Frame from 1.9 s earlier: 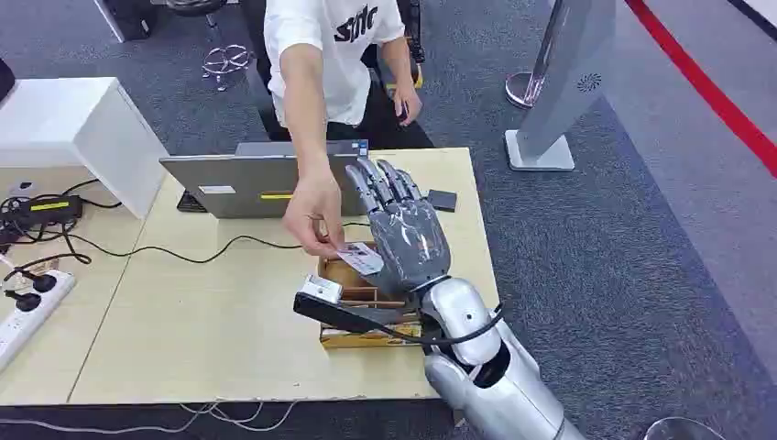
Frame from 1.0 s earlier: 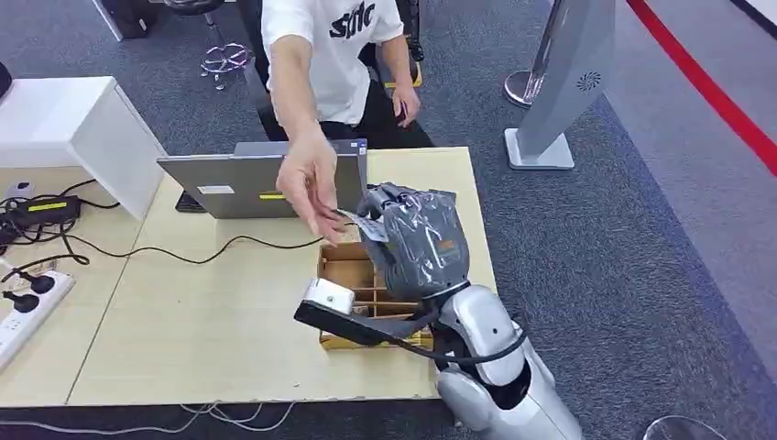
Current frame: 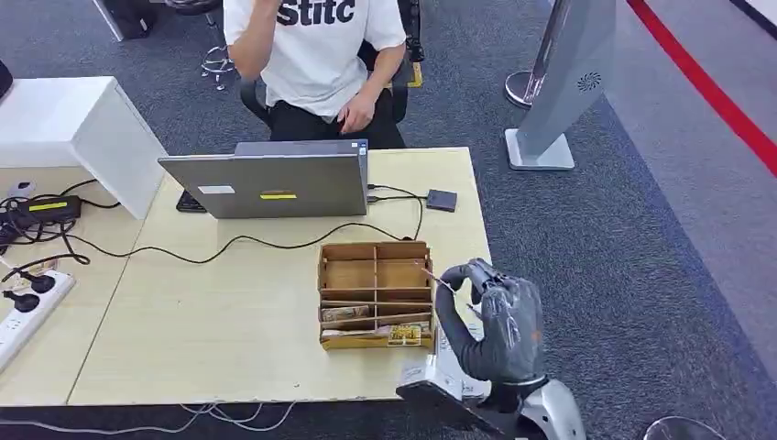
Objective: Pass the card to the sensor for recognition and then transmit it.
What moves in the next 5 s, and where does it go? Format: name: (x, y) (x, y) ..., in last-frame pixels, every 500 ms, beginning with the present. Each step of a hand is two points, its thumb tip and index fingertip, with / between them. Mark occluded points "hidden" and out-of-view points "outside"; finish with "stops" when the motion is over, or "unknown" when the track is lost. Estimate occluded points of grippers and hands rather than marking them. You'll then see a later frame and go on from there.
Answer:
white ID card: (439, 281) (447, 326) (450, 353) (449, 344) (419, 293) (388, 255) (361, 237) (340, 151) (330, 130) (321, 109) (313, 105)
robot hand: (443, 289)/(444, 282) (450, 333)/(452, 323) (451, 358)/(454, 347) (447, 350)/(451, 338) (416, 298)/(418, 286) (384, 259)/(383, 246) (364, 265)/(361, 240) (379, 282)/(375, 221) (398, 327)/(413, 251) (417, 371)/(450, 282) (430, 374)/(455, 291)
human hand on the left: outside outside outside outside outside (315, 69)/(317, 67) (349, 227)/(344, 246) (326, 144)/(327, 159) (322, 123)/(323, 141) (319, 101)/(319, 123) (315, 90)/(316, 119)
human hand on the right: (340, 118)/(342, 132) (332, 119)/(334, 134) (327, 120)/(329, 135) (327, 120)/(328, 135) (326, 125)/(328, 138) (326, 131)/(329, 142) (337, 132)/(340, 143) (330, 132)/(335, 142) (325, 118)/(326, 132) (319, 104)/(317, 123) (315, 103)/(314, 119)

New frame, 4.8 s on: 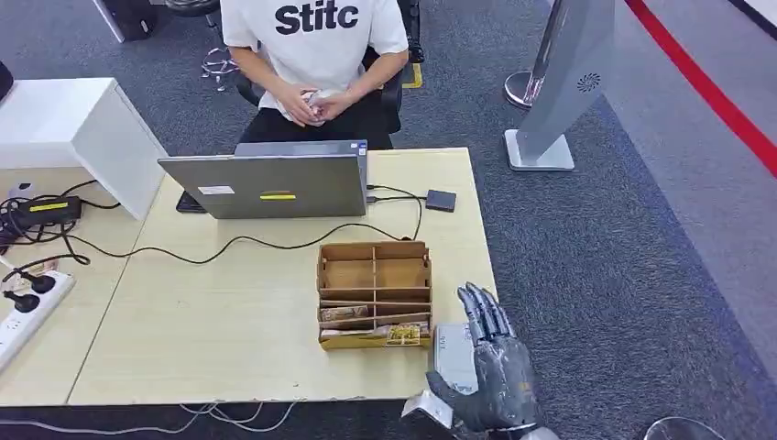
white ID card: (313, 106) (313, 104) (312, 102) (311, 100) (310, 98) (308, 98) (307, 98) (307, 99) (311, 104) (324, 112) (356, 122)
small yellow card: (404, 334) (404, 334) (404, 334) (404, 334) (404, 334) (404, 334) (404, 334) hidden hidden (399, 308) (372, 260)
robot hand: (431, 374)/(460, 289) (428, 373)/(446, 292) (425, 371)/(433, 295) (413, 363)/(412, 290) (401, 356)/(394, 284) (399, 356)/(388, 284) (403, 350)/(392, 295) (404, 339)/(398, 315) (404, 335)/(399, 318) (402, 320)/(398, 304) (372, 266)/(369, 251)
human hand on the left: (316, 90)/(316, 119) (315, 89)/(317, 119) (314, 89)/(319, 118) (313, 86)/(318, 117) (314, 83)/(318, 116) (314, 84)/(319, 114) (313, 85)/(318, 114) (313, 86)/(317, 115) (314, 88)/(316, 118) (319, 101)/(322, 118) (251, 85)/(252, 101)
human hand on the right: (314, 103)/(314, 119) (316, 103)/(314, 119) (317, 103)/(314, 118) (318, 102)/(314, 117) (317, 101)/(314, 116) (316, 102)/(312, 117) (315, 103)/(311, 118) (313, 104)/(310, 119) (319, 108)/(314, 122) (333, 110)/(324, 127) (362, 121)/(356, 136)

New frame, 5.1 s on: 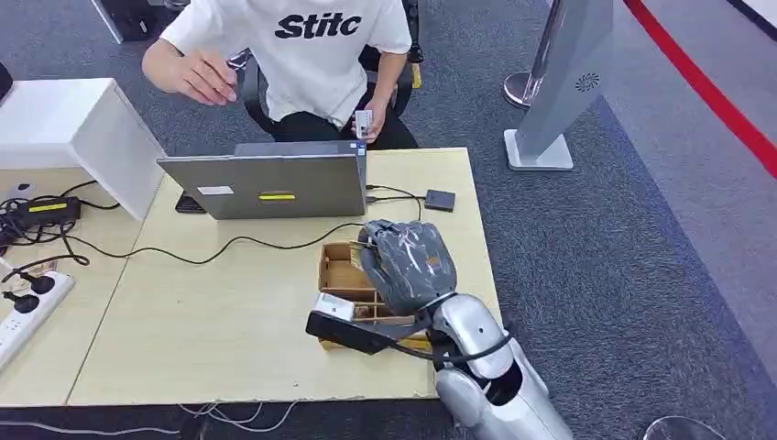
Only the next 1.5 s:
white ID card: (363, 124) (380, 129) (375, 130) (370, 131)
small yellow card: (365, 248) (340, 230) (337, 224) (334, 220)
robot hand: (365, 254)/(362, 238) (344, 238)/(340, 220) (342, 233)/(339, 216) (341, 228)/(338, 213)
human hand on the left: (233, 80)/(234, 97) (331, 212)/(321, 239) (327, 212)/(323, 231) (323, 212)/(324, 225)

